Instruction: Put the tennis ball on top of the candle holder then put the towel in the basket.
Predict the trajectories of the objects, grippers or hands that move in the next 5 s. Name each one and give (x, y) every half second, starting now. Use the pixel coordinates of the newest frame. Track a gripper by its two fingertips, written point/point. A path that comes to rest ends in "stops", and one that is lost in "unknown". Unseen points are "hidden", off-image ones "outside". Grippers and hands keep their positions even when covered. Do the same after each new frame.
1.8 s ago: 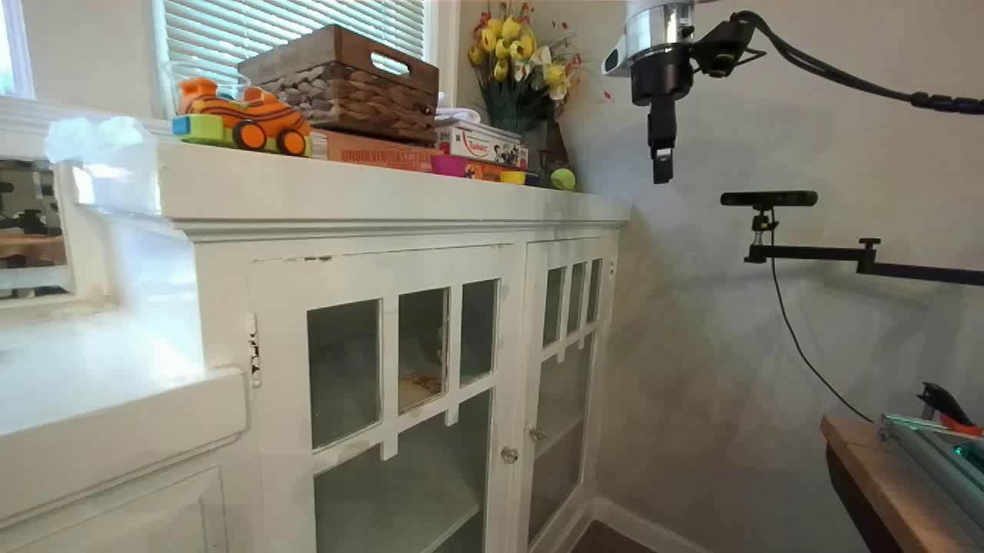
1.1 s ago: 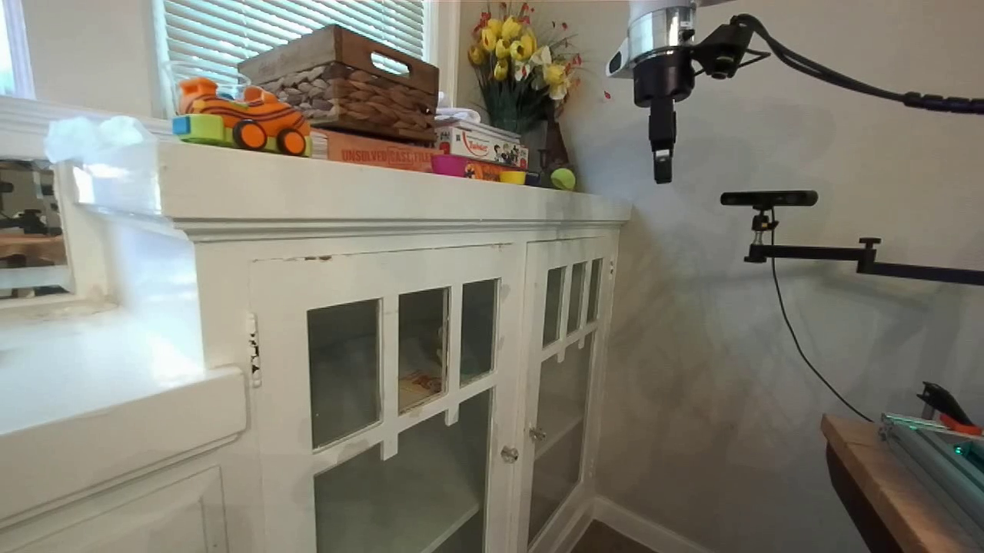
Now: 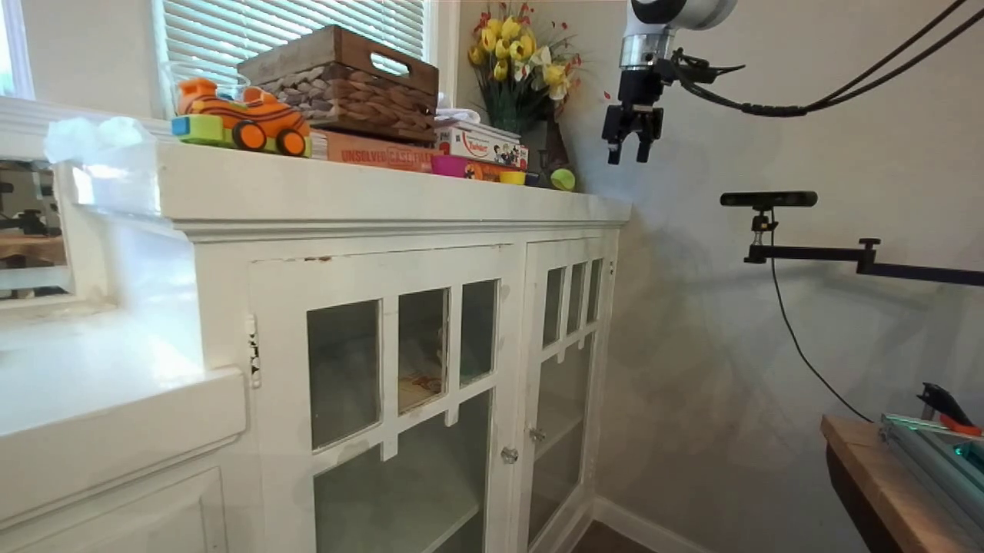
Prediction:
yellow-green tennis ball: (563, 180) (563, 180) (563, 180) (563, 180) (563, 180) (563, 180) (563, 180) (563, 180) (563, 180) (563, 180) (566, 155)
gripper: (642, 162)/(616, 164) (636, 153)/(610, 156) (639, 159)/(612, 164) (628, 161)/(600, 163) (606, 161)/(580, 160) (599, 160)/(574, 159) (596, 161)/(573, 160) (590, 165)/(567, 164) (580, 173)/(558, 172) (571, 178)/(556, 178) (579, 155)/(566, 154)

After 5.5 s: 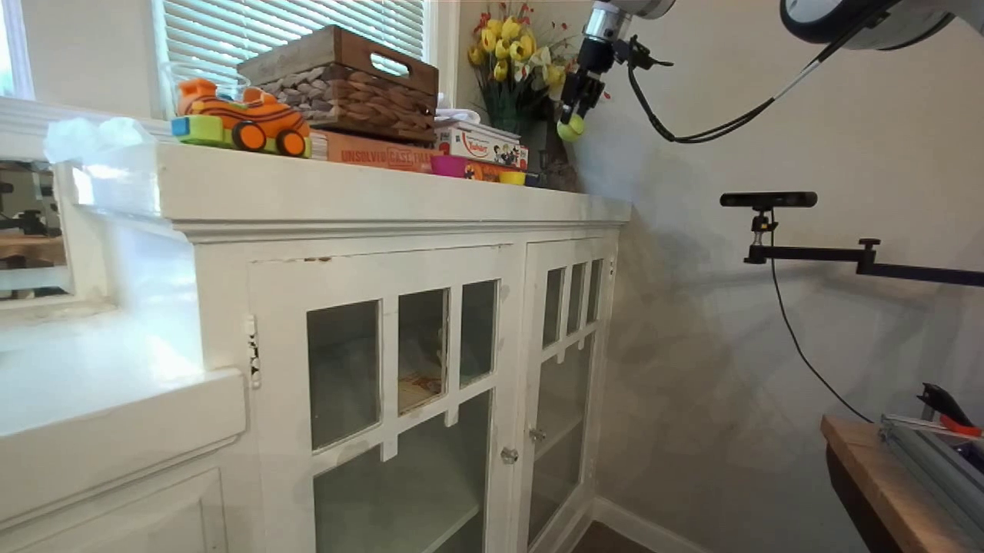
yellow-green tennis ball: (570, 128) (553, 118) (547, 121) (547, 126) (546, 132) stops
gripper: (578, 124)/(566, 123) (560, 116)/(549, 113) (555, 120)/(544, 116) (555, 125)/(544, 120) (554, 131)/(543, 127) (556, 132)/(542, 126) (554, 111)/(538, 104) (530, 86)/(514, 77) (502, 100)/(487, 91) (489, 118)/(476, 111) (479, 124)/(470, 121)

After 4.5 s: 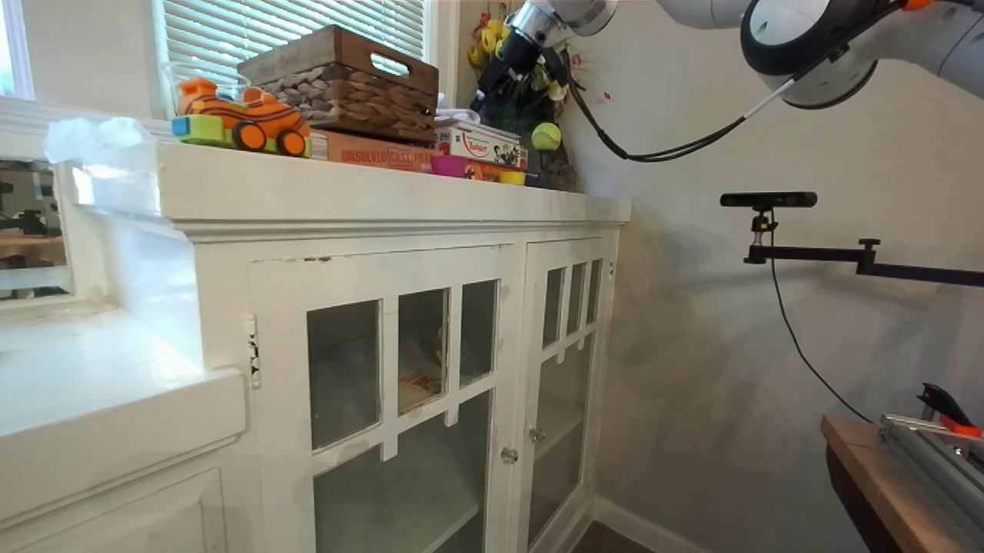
white towel with red print: (455, 117) (455, 117) (454, 115) (454, 99) (463, 84) (453, 64) (443, 43) (433, 29) (422, 28) (411, 28) (405, 31)
gripper: (489, 119)/(476, 112) (478, 124)/(470, 121) (471, 120)/(470, 120) (474, 85)/(473, 85) (467, 23)/(466, 23) outside outside outside outside outside outside

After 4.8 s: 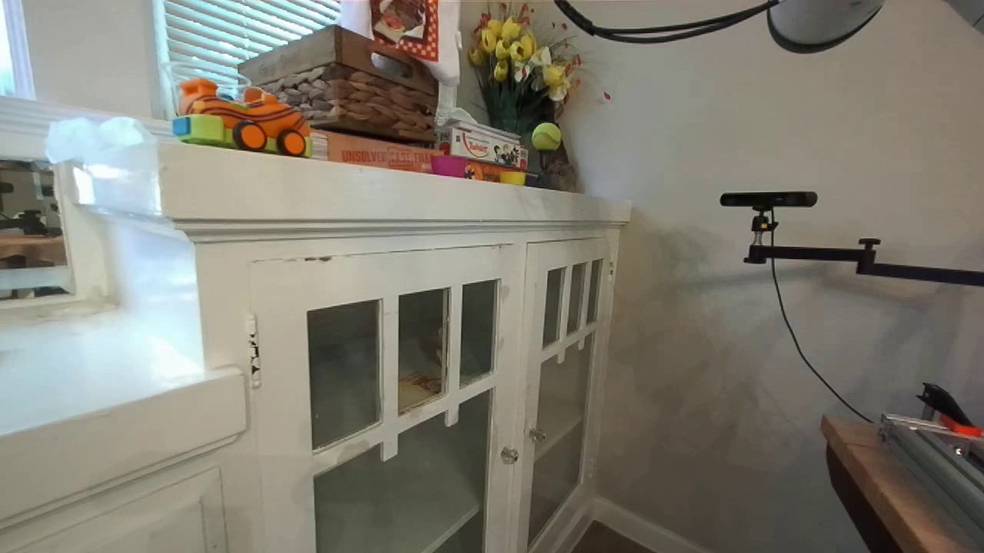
white towel with red print: (404, 28) (407, 35) (409, 43) stops
small white cloth: (455, 118) (455, 118) (455, 118) (455, 118) (455, 118) (455, 118) (455, 118) (455, 118) (454, 100) (452, 56) (439, 27)
gripper: outside outside outside outside (455, 11)/(446, 11) (464, 66)/(461, 65) (457, 104)/(460, 104) (457, 120)/(463, 120) (457, 118)/(460, 119) (451, 71)/(452, 71) (428, 2)/(429, 3)

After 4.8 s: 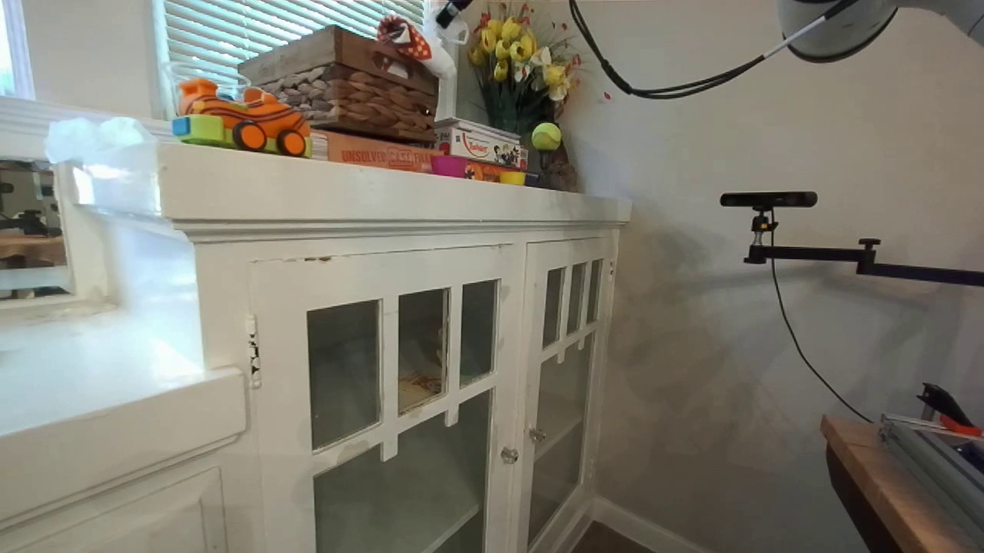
small white cloth: (450, 29) (422, 24) (393, 19) (366, 14) hidden hidden hidden hidden hidden hidden hidden
gripper: (442, 24)/(442, 25) outside outside (359, 3)/(359, 2) (372, 4)/(367, 1) outside outside (441, 13)/outside (433, 30)/(423, 12) (426, 60)/(415, 47) (416, 55)/(411, 50)

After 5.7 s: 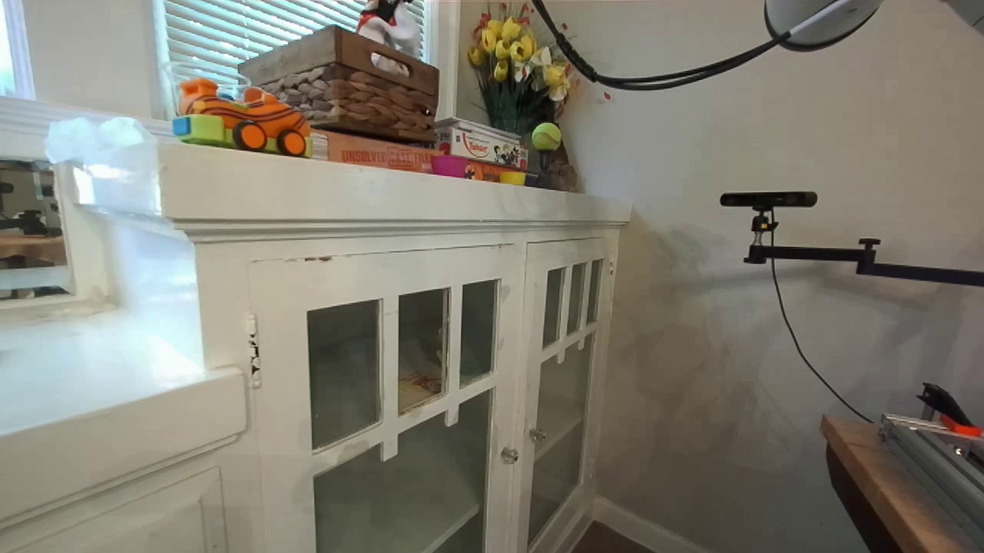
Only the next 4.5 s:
white towel with red print: (389, 32) (381, 42) (373, 49) (373, 40) stops
gripper: (386, 20)/(385, 20) (358, 24)/(357, 24) (355, 51)/(351, 50) (365, 26)/(349, 19) outside (427, 8)/outside (447, 25)/outside (444, 31)/outside (435, 59)/(411, 24) (430, 72)/(406, 39)

